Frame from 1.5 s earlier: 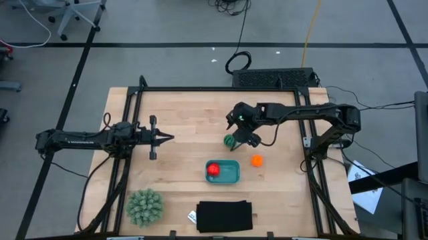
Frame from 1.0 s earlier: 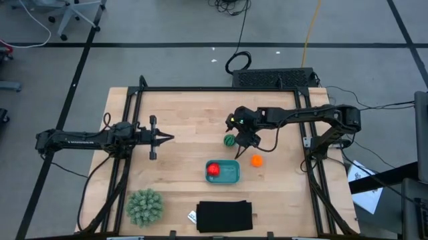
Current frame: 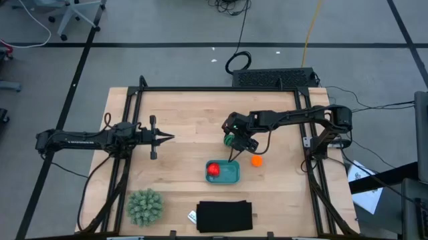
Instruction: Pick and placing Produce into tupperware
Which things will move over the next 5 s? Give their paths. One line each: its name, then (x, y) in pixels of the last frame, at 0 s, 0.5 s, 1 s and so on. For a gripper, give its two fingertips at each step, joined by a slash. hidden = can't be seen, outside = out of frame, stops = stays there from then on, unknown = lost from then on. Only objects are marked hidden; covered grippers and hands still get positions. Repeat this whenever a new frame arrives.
green toy watermelon: (230, 141) (230, 141) (230, 141) (230, 141) (230, 141) (228, 142) (227, 141) (226, 140) (225, 142) (226, 151) (229, 158)
robot's right gripper: (236, 146)/(225, 137) (234, 145)/(223, 135) (233, 146)/(223, 136) (233, 148)/(223, 138) (234, 145)/(226, 136) (232, 146)/(224, 138) (231, 146)/(223, 137) (228, 142)/(222, 131) (228, 149)/(224, 136) (229, 156)/(225, 143) (232, 162)/(226, 149)

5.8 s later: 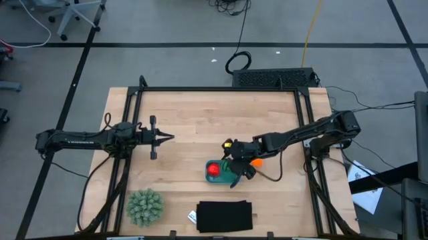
green toy watermelon: (228, 166) (227, 170) (226, 173) (226, 172) (226, 172) (224, 174) (225, 172) (226, 170) hidden hidden hidden
robot's right gripper: (230, 169)/(222, 159) (228, 171)/(220, 161) (228, 176)/(219, 167) (229, 175)/(220, 167) (229, 175)/(220, 166) (228, 177)/(219, 169) (230, 176)/(221, 166) (231, 174)/(223, 164) (234, 174)/(225, 165) (233, 175)/(223, 164) (233, 173)/(224, 161)

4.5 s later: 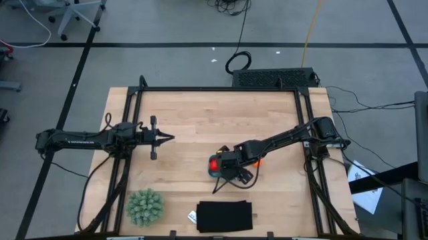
robot's left gripper: (175, 137)/(175, 138) (175, 137)/(175, 138) (175, 137)/(175, 138) (175, 138)/(175, 139) (175, 138)/(175, 139) (175, 138)/(175, 139) (175, 137)/(175, 138) (175, 137)/(175, 138) (173, 129)/(173, 130) (172, 127)/(172, 128) (172, 125)/(172, 126)
robot's right gripper: (233, 175)/(223, 164) (233, 173)/(224, 161) (230, 167)/(222, 155) (224, 159)/(219, 151) (221, 155)/(221, 155) (221, 155)/(221, 155) (224, 151)/(224, 151) (227, 143)/(227, 143) (233, 138)/(233, 138) (245, 132)/(245, 132) (254, 129)/(254, 129)

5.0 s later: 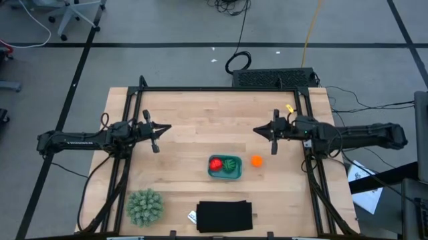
robot's right gripper: (254, 129)/(254, 129) (258, 130)/(258, 130) (258, 131)/(258, 131) (256, 133)/(256, 132) (257, 139)/(257, 138) (257, 151)/(257, 150) (258, 156)/(258, 155) (257, 160)/(258, 155) (257, 169)/(256, 152) stops

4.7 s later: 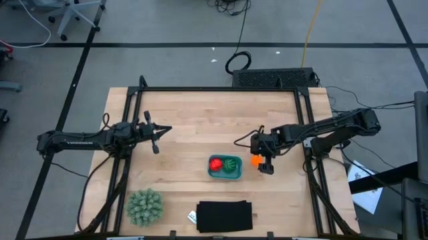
robot's right gripper: (258, 170)/(259, 154) (256, 166)/(254, 150) (255, 166)/(251, 150) (256, 169)/(252, 153) (257, 171)/(254, 154) (254, 170)/(252, 155) (256, 169)/(254, 156) (255, 168)/(253, 157) (255, 168)/(253, 157) (251, 167)/(250, 156) (251, 165)/(249, 155)

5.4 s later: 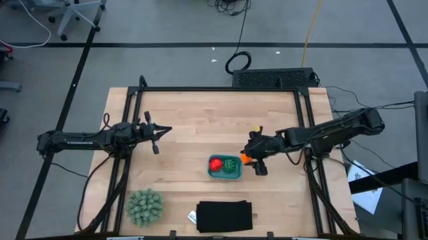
orange toy fruit: (246, 158) (238, 164) (234, 171) (231, 170) (230, 172) (230, 173) (229, 174) (225, 174) (221, 175) stops
robot's right gripper: (244, 164)/(243, 153) (237, 172)/(234, 161) (233, 176)/(230, 165) (229, 178)/(226, 166) (228, 178)/(225, 167) (228, 179)/(225, 168) (227, 181)/(224, 170) (223, 179)/(220, 167) (218, 181)/(215, 169) stops

